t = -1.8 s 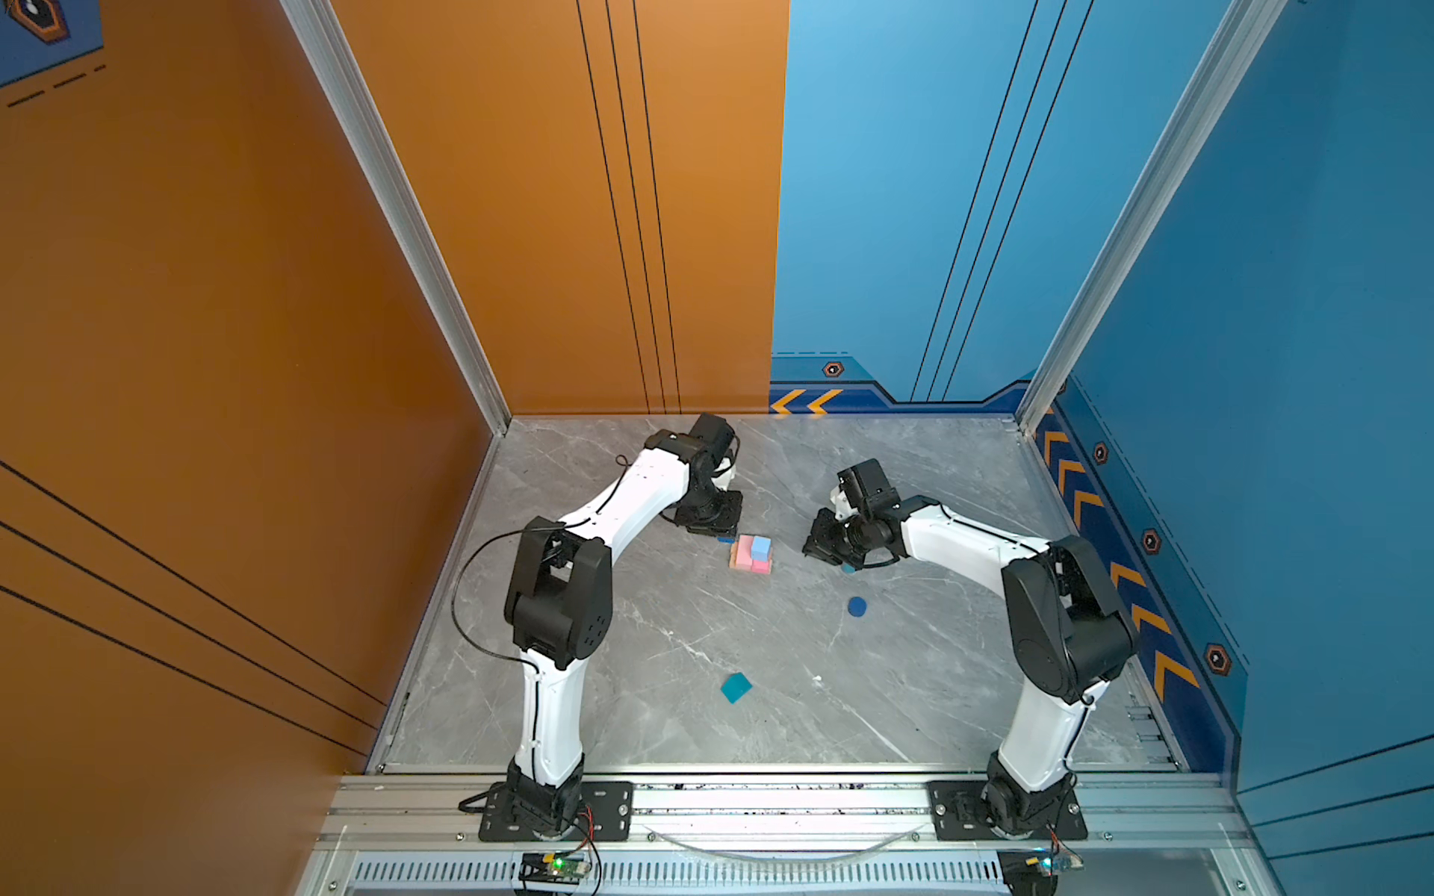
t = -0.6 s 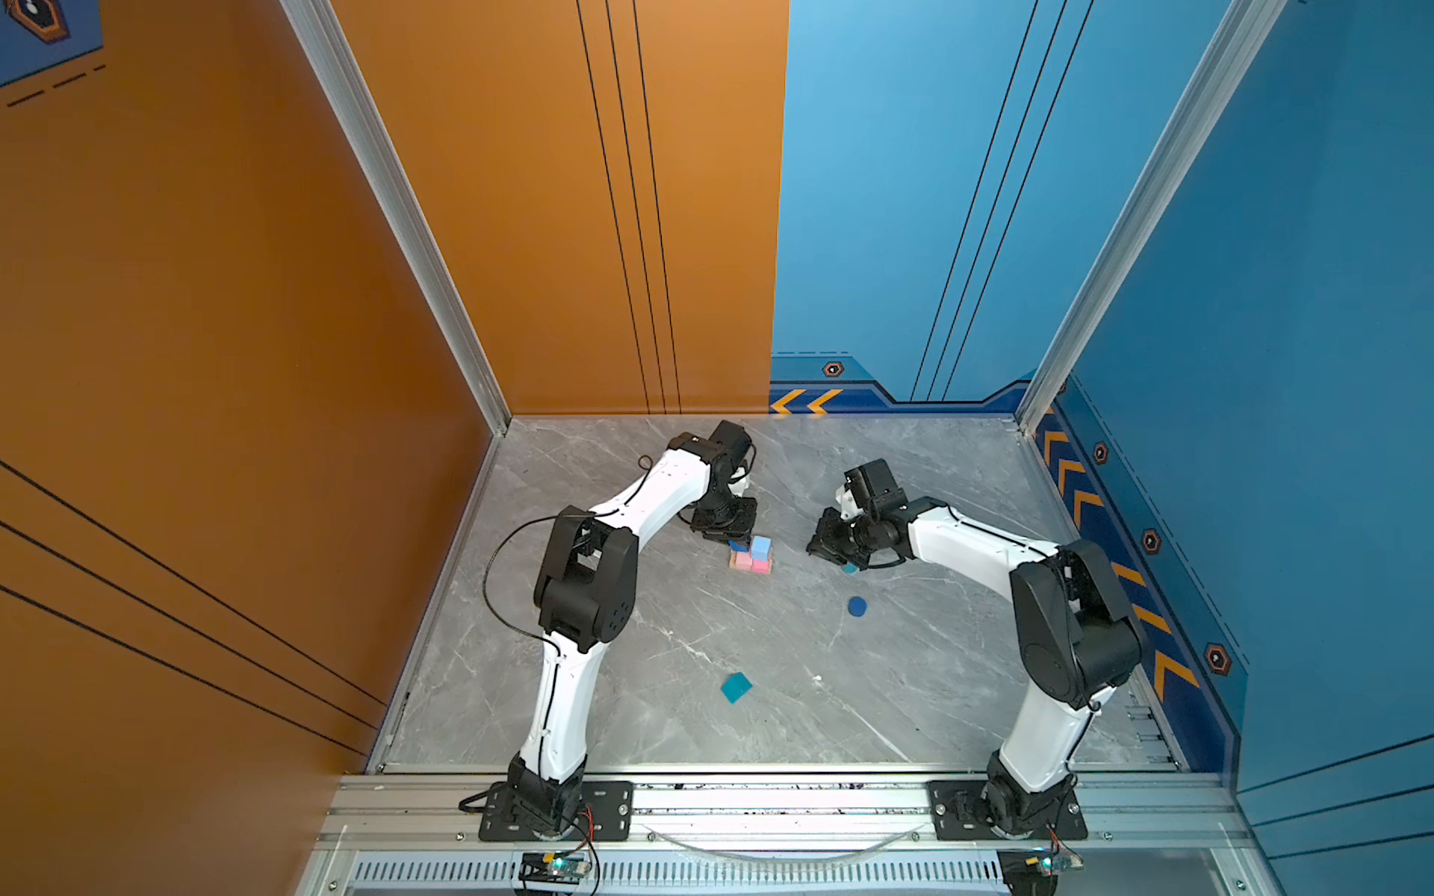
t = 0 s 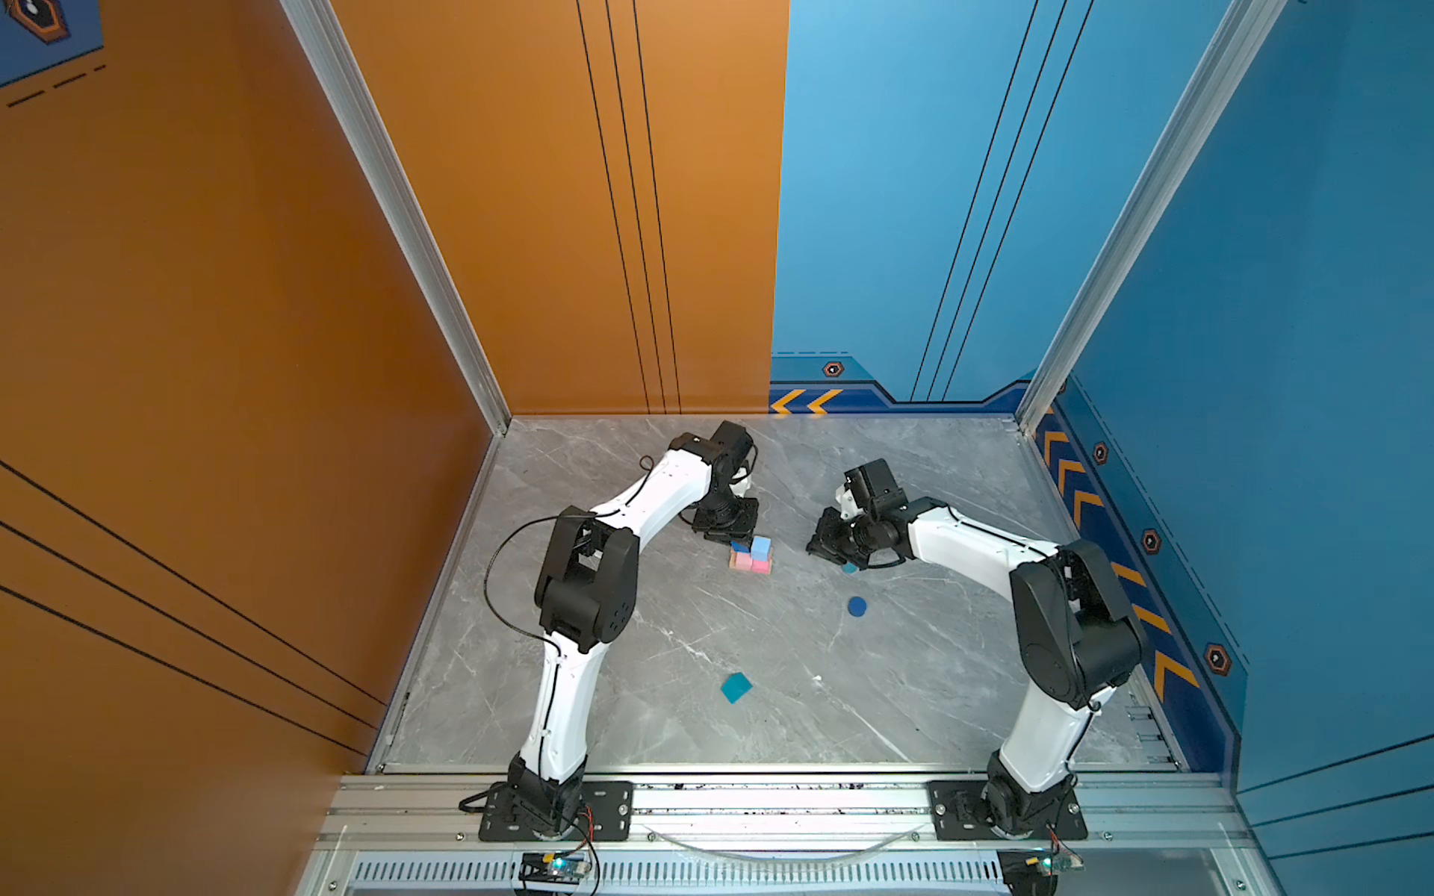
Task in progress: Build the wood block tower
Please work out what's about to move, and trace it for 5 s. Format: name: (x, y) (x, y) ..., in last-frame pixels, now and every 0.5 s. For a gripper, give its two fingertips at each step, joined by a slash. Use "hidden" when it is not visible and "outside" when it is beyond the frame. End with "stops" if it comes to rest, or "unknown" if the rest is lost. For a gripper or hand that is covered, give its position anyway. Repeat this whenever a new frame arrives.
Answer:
robot's right gripper: (808, 548)/(809, 548) (809, 548)/(809, 548) (809, 548)/(809, 549) (809, 548)/(809, 548) (798, 550)/(801, 552) (775, 540)/(785, 546) (766, 538)/(778, 545) stops

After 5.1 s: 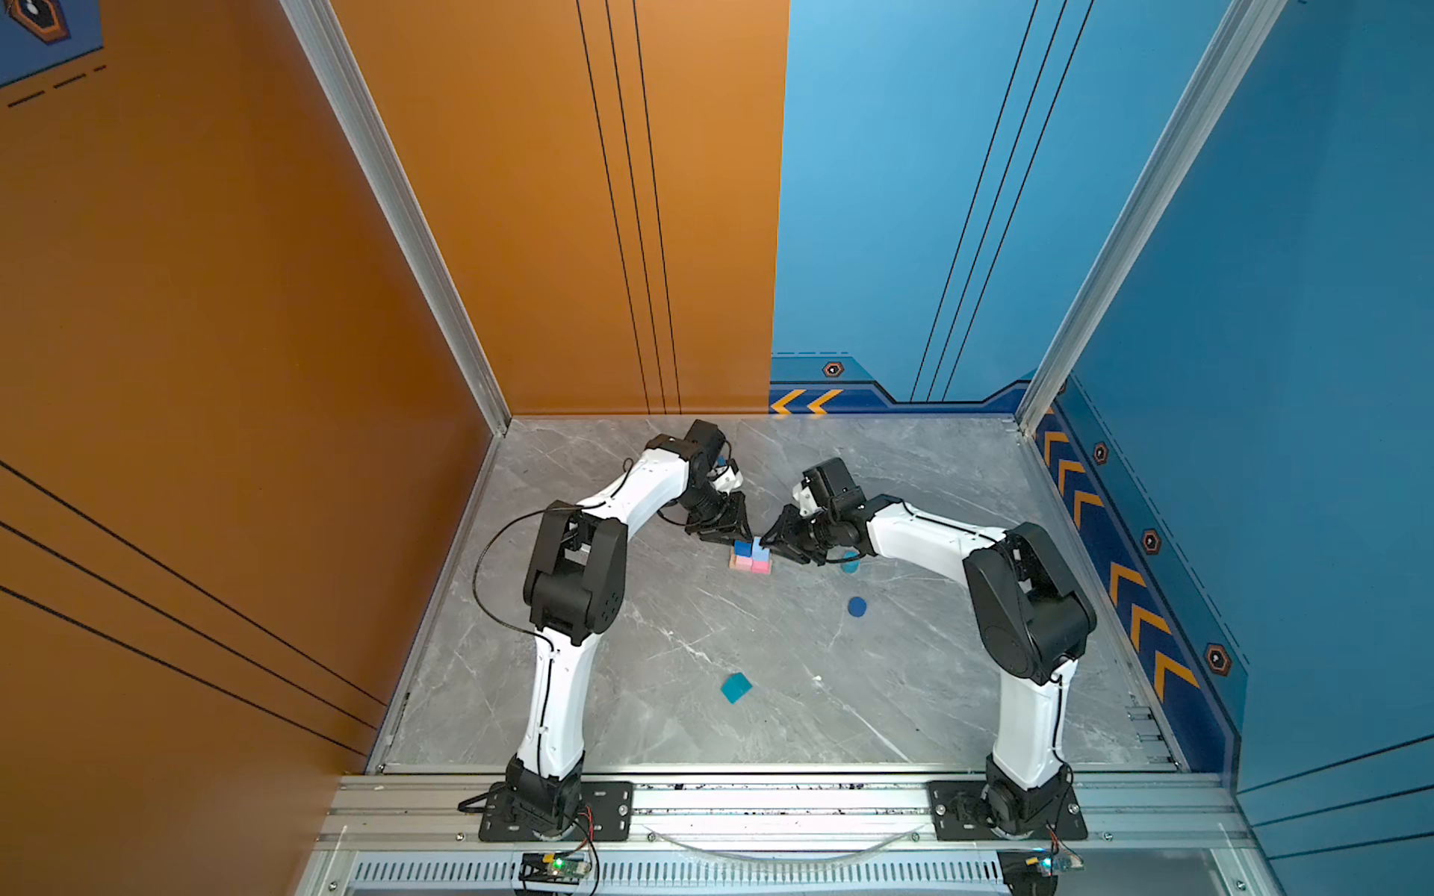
robot's left gripper: (738, 543)/(751, 540) (739, 544)/(752, 542) (737, 545)/(753, 542) (734, 538)/(754, 535) (714, 516)/(735, 512) (693, 537)/(714, 532) (661, 535)/(682, 531) (631, 543)/(657, 539) (624, 555)/(655, 551) stops
robot's right gripper: (761, 542)/(771, 549) (760, 542)/(770, 548) (759, 542)/(770, 549) (760, 536)/(776, 547) (784, 519)/(803, 531) (841, 529)/(866, 538) (841, 535)/(867, 537) (839, 538)/(867, 539) (841, 540)/(869, 539) (839, 553)/(866, 552) (842, 557)/(863, 556)

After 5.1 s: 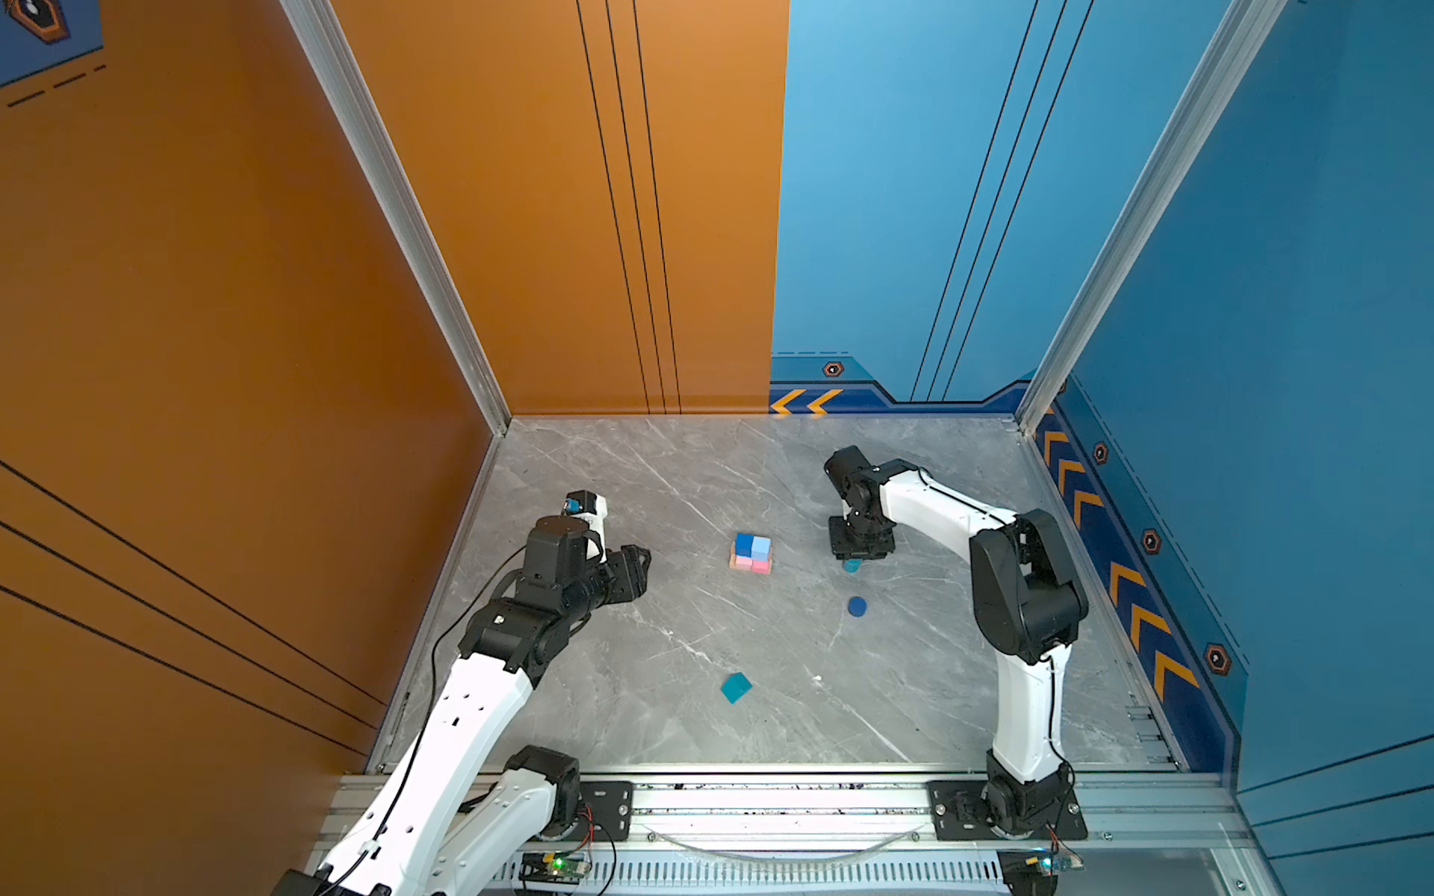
teal cylinder: (849, 562) (849, 562) (849, 562) (849, 562) (849, 562) (849, 562) (848, 562) hidden hidden (755, 533) (754, 535)
robot's right gripper: (842, 557)/(862, 556) (841, 557)/(860, 557) (840, 558)/(859, 558) (840, 565)/(859, 565) (840, 565)/(860, 564) (840, 561)/(859, 561) (842, 561)/(857, 561) (814, 539)/(830, 537) (767, 523)/(782, 519) (757, 527)/(772, 522) (746, 537)/(762, 532)

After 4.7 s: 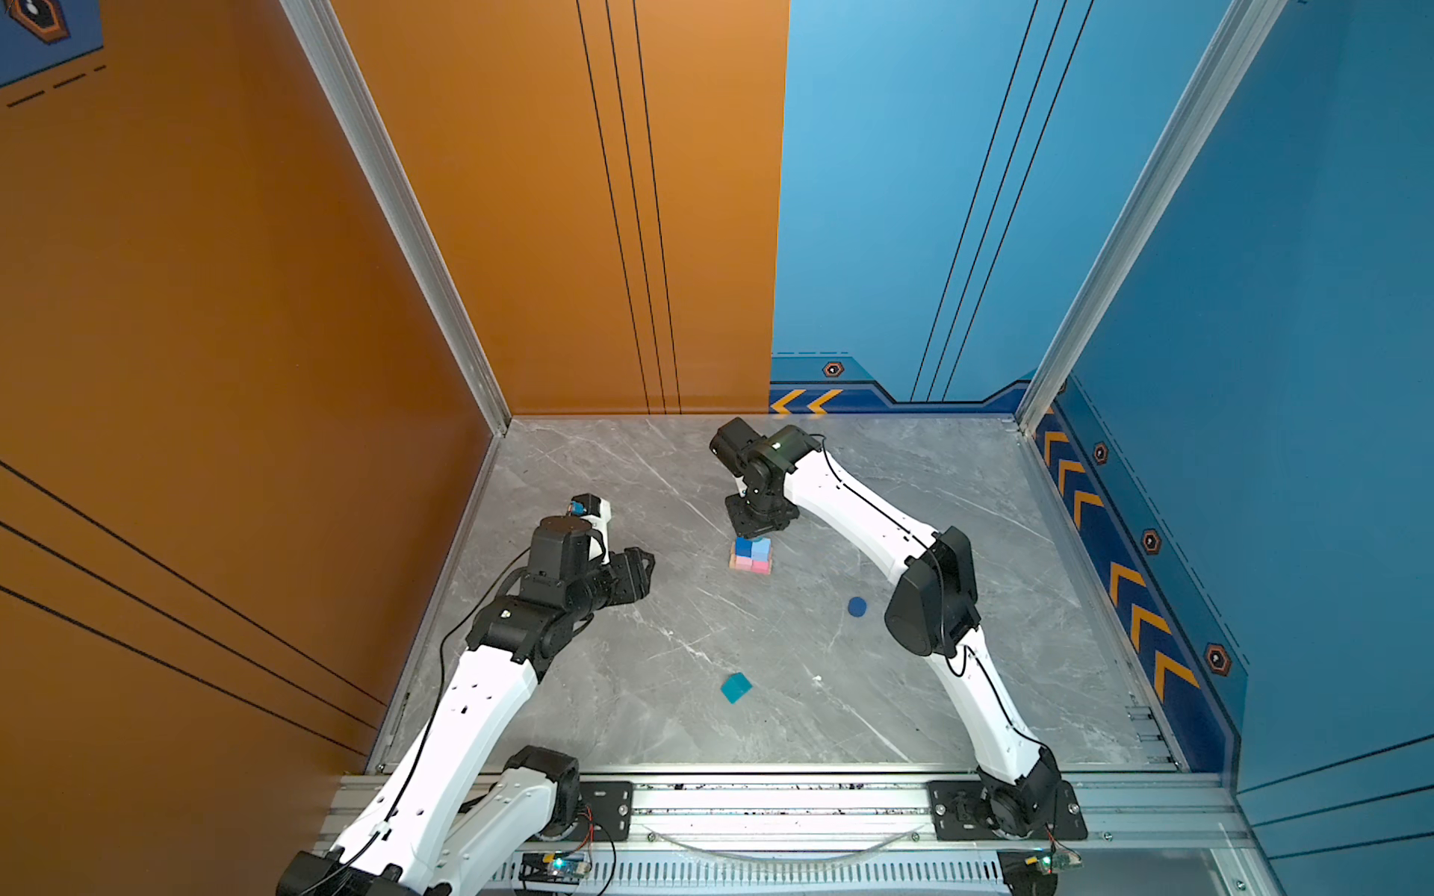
robot's left gripper: (621, 566)/(652, 560) (620, 566)/(652, 560) (620, 566)/(652, 560) (619, 566)/(651, 560) (619, 566)/(651, 560) (619, 563)/(651, 557) (619, 563)/(651, 557) (619, 563)/(651, 558) (624, 565)/(655, 559) (693, 551)/(727, 557) (791, 547)/(825, 563)
robot's right gripper: (748, 531)/(764, 526) (746, 538)/(762, 533) (745, 538)/(760, 533) (747, 538)/(763, 533) (745, 539)/(763, 533) (744, 541)/(763, 535) (740, 542)/(765, 535) (735, 543)/(769, 533) (760, 500)/(807, 492) (840, 520)/(886, 526) (897, 490)/(934, 511)

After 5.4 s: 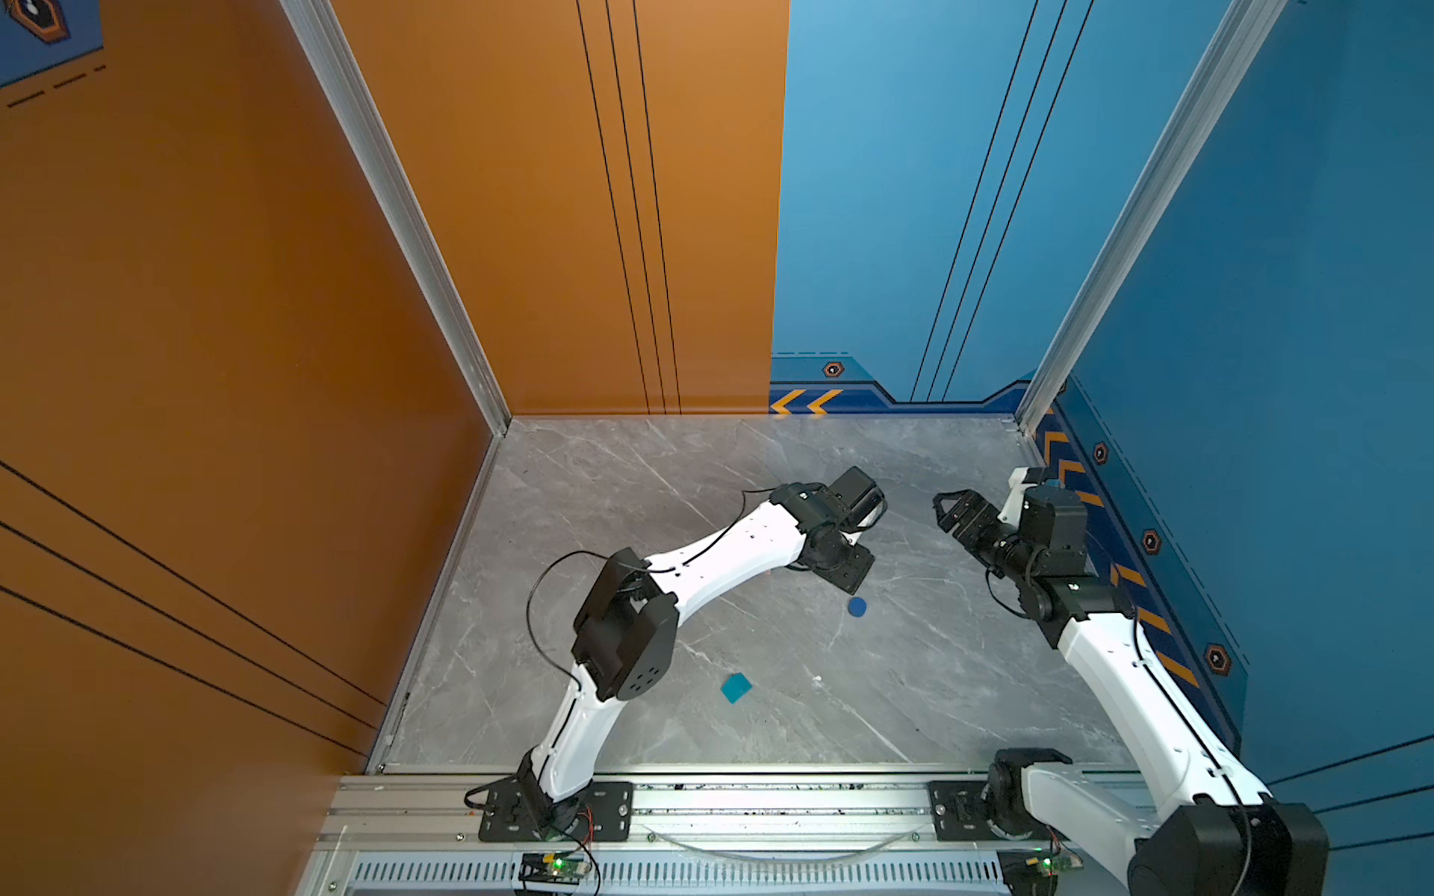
dark blue cylinder: (856, 605) hidden hidden hidden hidden hidden hidden hidden (782, 580) stops
robot's left gripper: (828, 562)/(860, 580) (843, 584)/(874, 605) (842, 593)/(868, 611) (843, 596)/(864, 610) (846, 599)/(866, 614) (847, 601)/(865, 613) (848, 600)/(861, 610) (838, 555)/(854, 565) (779, 531)/(796, 540) (776, 537)/(795, 548) (780, 565)/(803, 581)
robot's right gripper: (936, 498)/(967, 525) (965, 501)/(995, 532) (966, 502)/(994, 532) (965, 501)/(993, 531) (964, 501)/(992, 532) (963, 502)/(991, 532) (962, 502)/(989, 532) (946, 503)/(974, 532) (929, 505)/(958, 533) (925, 502)/(954, 529) (897, 503)/(924, 522)

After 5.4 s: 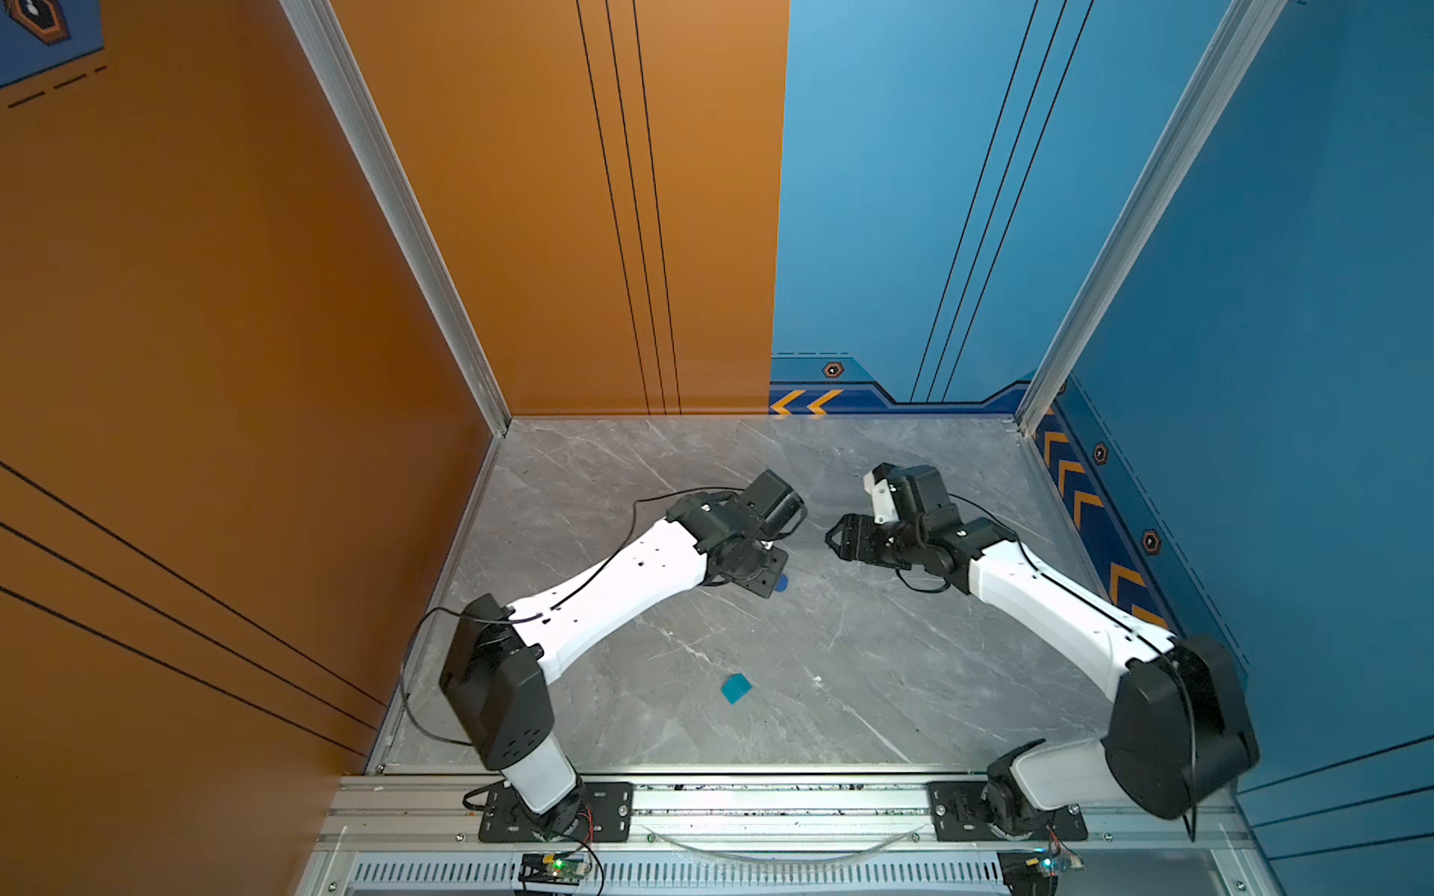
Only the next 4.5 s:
robot's left gripper: (742, 561)/(770, 575) (681, 566)/(711, 570) (668, 570)/(698, 573) (666, 570)/(696, 572) (667, 570)/(697, 573) (672, 570)/(699, 572) (696, 589)/(711, 590) stops
robot's right gripper: (827, 538)/(859, 544) (771, 584)/(807, 576) (769, 584)/(801, 575) (765, 588)/(788, 579) (766, 587)/(788, 579) (773, 588)/(801, 579) (809, 563)/(810, 563) (791, 568)/(791, 568) (781, 569)/(781, 569) (777, 574)/(777, 575)

